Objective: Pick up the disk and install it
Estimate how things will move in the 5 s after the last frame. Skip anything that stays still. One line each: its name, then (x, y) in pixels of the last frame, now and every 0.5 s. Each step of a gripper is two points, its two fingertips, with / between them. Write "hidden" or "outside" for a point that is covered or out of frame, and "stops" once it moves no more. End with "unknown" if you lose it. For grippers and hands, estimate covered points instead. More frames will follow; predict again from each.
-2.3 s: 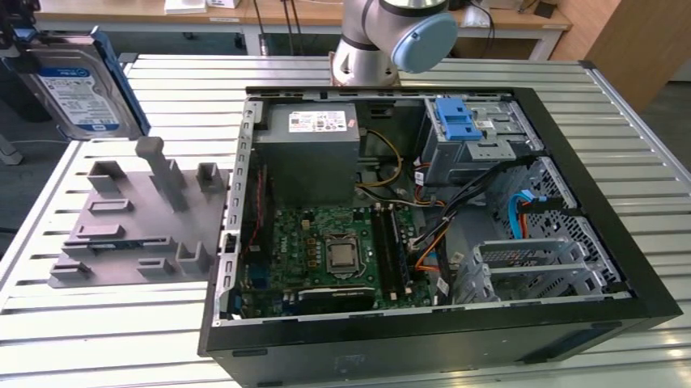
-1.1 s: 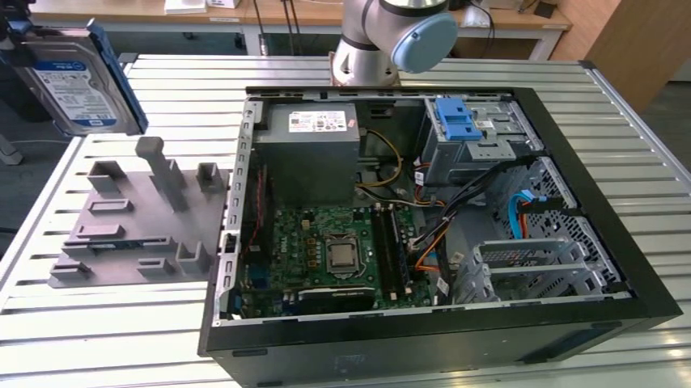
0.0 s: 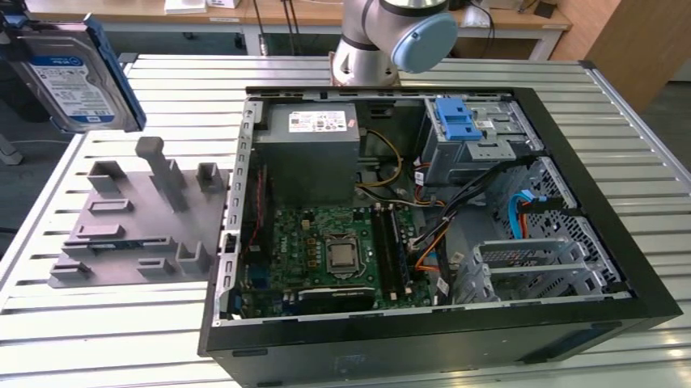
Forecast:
hard drive in blue caddy: (78, 78) (77, 76) (77, 75) (76, 74) (75, 73) (74, 72) (74, 70) (73, 68) (72, 66) stops
gripper: (35, 49)/(24, 62) (34, 47)/(23, 61) (33, 46)/(22, 59) (32, 45)/(21, 58) (31, 43)/(20, 57) (30, 42)/(19, 55) (29, 40)/(18, 53) (28, 39)/(16, 52) (26, 37)/(15, 50) (24, 34)/(13, 47) (22, 30)/(10, 43)

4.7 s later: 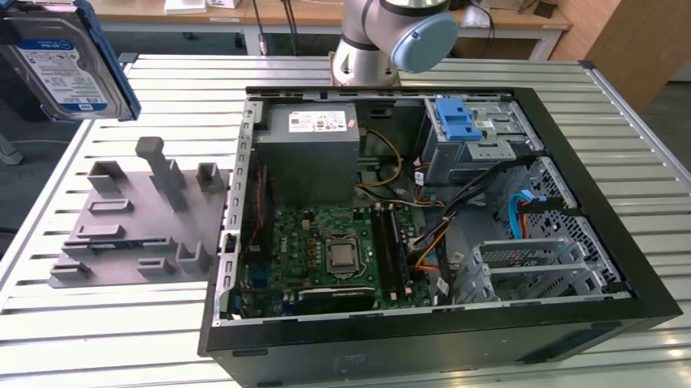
hard drive in blue caddy: (70, 64) (69, 60) (67, 58) (65, 55) (63, 53) (62, 50) (60, 48) (59, 46) (58, 44) stops
gripper: (24, 33)/(12, 46) (21, 28)/(9, 42) (18, 24)/(6, 37) (16, 21)/(3, 34) (14, 18)/(2, 31) (12, 16)/outside (10, 12)/outside (8, 9)/outside (6, 7)/outside (5, 4)/outside (3, 2)/outside

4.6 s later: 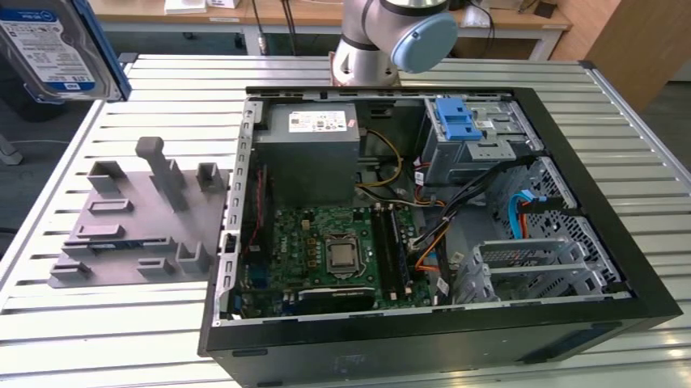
hard drive in blue caddy: (56, 41) (55, 39) (54, 37) (52, 33) (49, 28) (46, 23) (45, 21) (46, 21) (49, 22) (52, 22) (55, 23)
gripper: (4, 4)/outside (3, 1)/outside outside outside outside outside outside outside outside stops

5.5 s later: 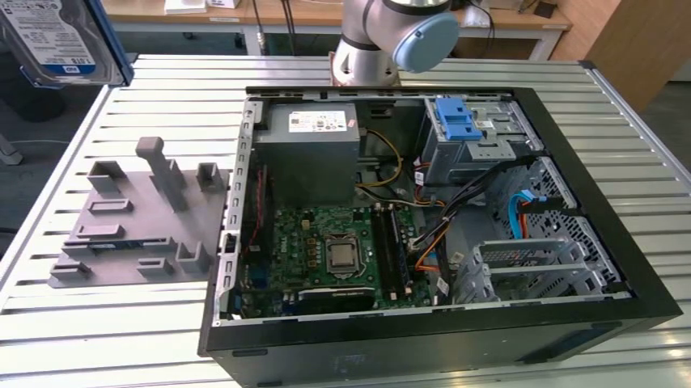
hard drive in blue caddy: (56, 24) (59, 24) (63, 26) (70, 29) (76, 32) (82, 35) (89, 38) (93, 41) stops
gripper: outside outside outside outside outside outside/(12, 1) outside/(20, 4) outside/(26, 7) stops

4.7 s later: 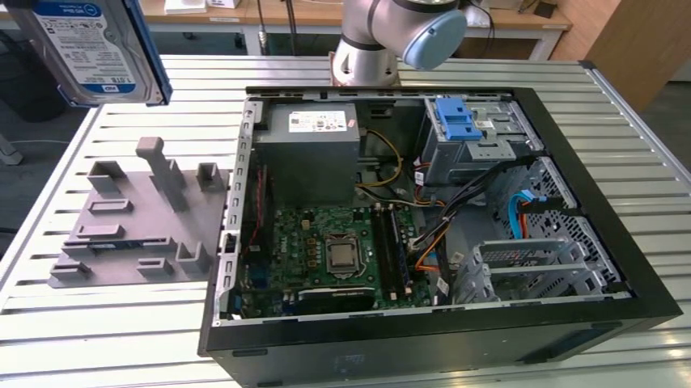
hard drive in blue caddy: (97, 43) (97, 44) (98, 45) (98, 47) (101, 48) (114, 49) (128, 50) (141, 51) (149, 52) stops
gripper: outside/(28, 10) outside/(28, 11) outside/(27, 12) outside/(28, 13) outside/(28, 13) (49, 1)/(36, 15) (67, 3)/(55, 17) (90, 4)/(80, 18) (99, 4)/(89, 18) stops

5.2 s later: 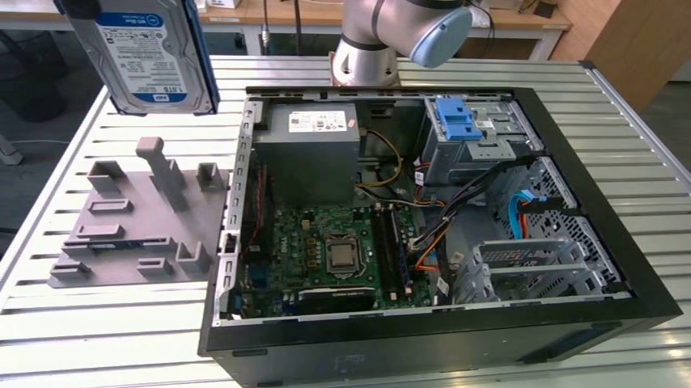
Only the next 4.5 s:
hard drive in blue caddy: (151, 53) (152, 54) (152, 55) (153, 56) (153, 57) (156, 61) (159, 65) (160, 70) (164, 73) (167, 74)
gripper: (101, 5)/(90, 20) (101, 6)/(91, 20) (102, 7)/(92, 21) (102, 8)/(92, 23) (103, 9)/(93, 24) (110, 10)/(100, 25) (109, 16)/(99, 31) (107, 21)/(96, 38) (113, 23)/(103, 40) (116, 25)/(106, 42)

